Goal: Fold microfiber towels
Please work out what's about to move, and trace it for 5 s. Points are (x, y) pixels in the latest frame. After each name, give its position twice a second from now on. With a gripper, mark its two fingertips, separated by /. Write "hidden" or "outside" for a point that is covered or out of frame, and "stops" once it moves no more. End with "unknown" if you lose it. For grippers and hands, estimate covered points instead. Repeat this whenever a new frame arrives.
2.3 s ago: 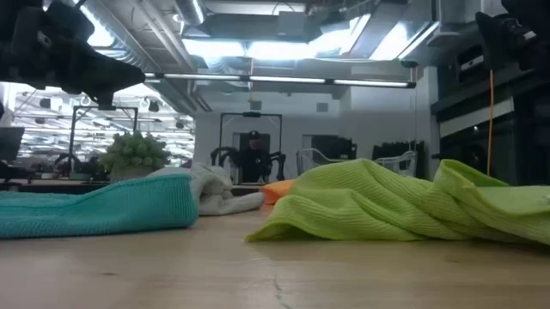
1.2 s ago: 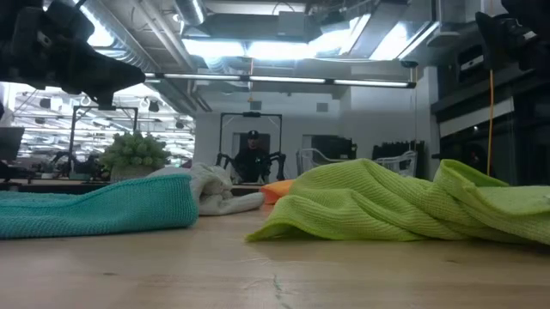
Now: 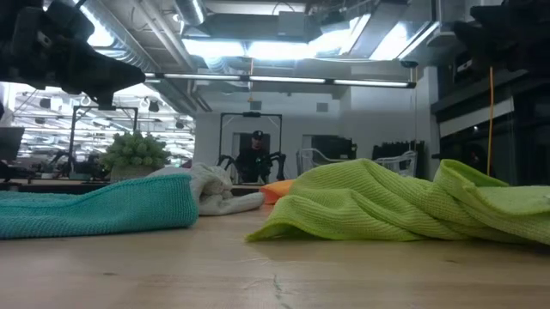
robot's left gripper: (144, 78)/(141, 74) (144, 78)/(141, 74) (144, 78)/(141, 75) (144, 78)/(141, 75) (144, 78)/(141, 74) (144, 78)/(141, 74) (144, 78)/(141, 74) (144, 77)/(141, 74) (144, 77)/(141, 73) (144, 77)/(141, 74) (149, 41)/(147, 36)
robot's right gripper: (469, 17)/(451, 30) (465, 30)/(439, 52) (462, 41)/(434, 57) (446, 51)/(427, 64) outside/(438, 13) (447, 3)/(434, 20) (432, 33)/(422, 51) (428, 56)/(419, 74) (427, 63)/(419, 81) (427, 65)/(419, 80) (431, 34)/(421, 53)

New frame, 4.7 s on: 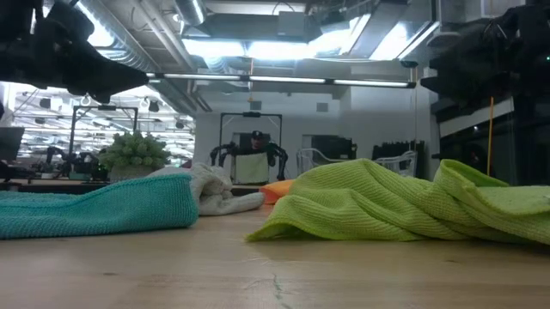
orange microfiber towel: (354, 194) (354, 194) (354, 194) (354, 194) (354, 194) (363, 186) (373, 178) (369, 164) (346, 140) (323, 117) (330, 116)
robot's left gripper: (149, 81)/(147, 79) (150, 22)/(148, 16) (207, 36)/(207, 31) (232, 41)/(232, 36) (232, 41)/(232, 36) (232, 41)/(233, 38) (232, 41)/(233, 38) (232, 41)/(233, 38) (232, 41)/(233, 38) (259, 10)/(259, 6) outside
robot's right gripper: (427, 70)/(419, 86) (425, 25)/(416, 43) (396, 93)/(392, 103) (434, 181)/(428, 183) (414, 198)/(416, 197) (426, 220)/(427, 214) (420, 203)/(419, 203) (356, 80)/(355, 80) (332, 25)/(331, 26) outside outside

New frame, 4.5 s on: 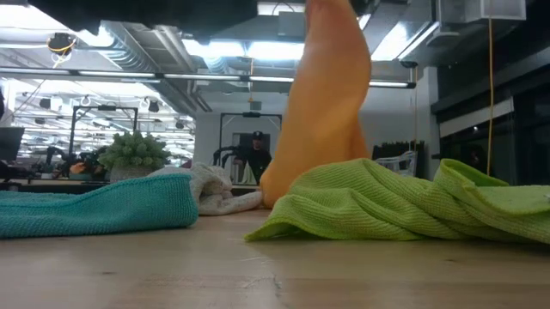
orange microfiber towel: (323, 117) (330, 116) (336, 116) (337, 115) (327, 114) (318, 114) (307, 110) (295, 107) (284, 103) (322, 112) (330, 108)
robot's left gripper: (259, 10)/(259, 6) outside outside outside outside outside outside (278, 3)/(283, 4) (265, 20)/(270, 23) (256, 16)/(260, 20) (264, 9)/(269, 11)

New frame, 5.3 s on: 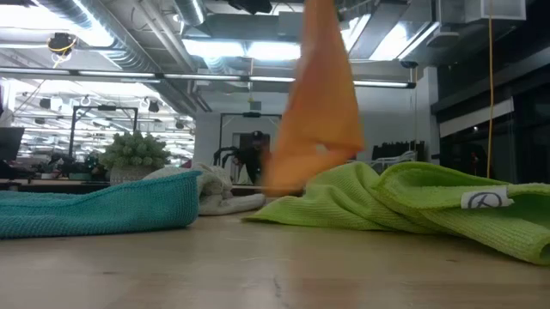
orange microfiber towel: (318, 110) (318, 112) (308, 101) (297, 98) (296, 99) (299, 100) (298, 113) (285, 96) (286, 73) (287, 54) (282, 39)
robot's left gripper: (265, 4)/(270, 7) outside (292, 4)/(298, 2) (289, 6)/(294, 6) (258, 43)/(263, 46) (278, 53)/(281, 55) (272, 4)/(277, 2) (294, 79)/(299, 80) (285, 74)/(291, 76) (303, 38)/(309, 40) (300, 6)/(316, 11)

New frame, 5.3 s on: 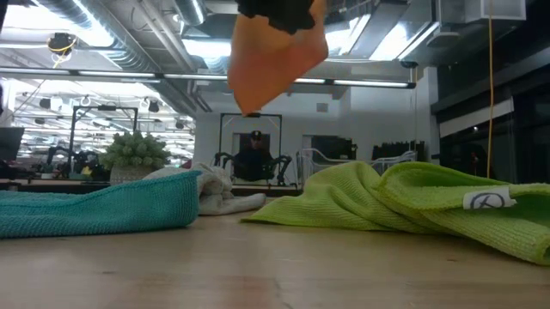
orange microfiber towel: (275, 26) (284, 29) (277, 27) (281, 27) (281, 27) (293, 47) (308, 72) (342, 97) (311, 80) (358, 103) (374, 116)
robot's left gripper: (295, 15)/(311, 23) (290, 17)/(304, 26) (299, 9)/(310, 15) (288, 14)/(299, 21) (301, 11)/(306, 14) (304, 11)/(304, 11) outside (268, 10)/(268, 10) outside outside (230, 1)/(230, 1)
robot's right gripper: outside outside outside outside outside outside outside (378, 11)/(379, 11) (381, 16)/(381, 16) (364, 11)/(365, 11) (362, 10)/(362, 10)

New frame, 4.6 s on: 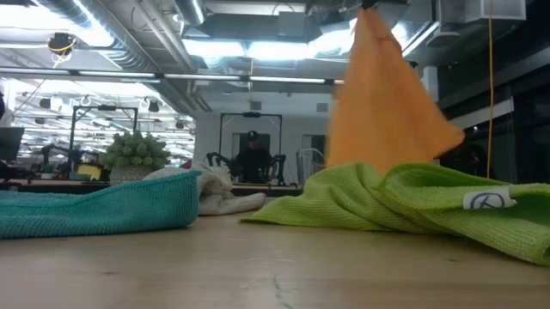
orange microfiber towel: (382, 116) (372, 116) (366, 110) (317, 100) (336, 138) (364, 181) (357, 193) stops
lime green microfiber towel: (418, 205) (418, 205) (418, 205) (418, 205) (418, 205) (418, 205) (418, 205) (416, 205) (407, 206) (249, 138) (150, 110)
robot's left gripper: outside (232, 12)/(232, 12) (251, 69)/(251, 69) (250, 60)/(250, 60) (251, 55)/(251, 55) (251, 55)/(251, 55) outside outside stops
robot's right gripper: (363, 10)/(363, 10) (362, 10)/(362, 10) (351, 2)/(351, 2) outside (385, 74)/(385, 74) (362, 68)/(365, 73) (380, 94)/(376, 102) (390, 184)/(382, 189) (366, 239)/(356, 235) (222, 38)/(222, 38) outside

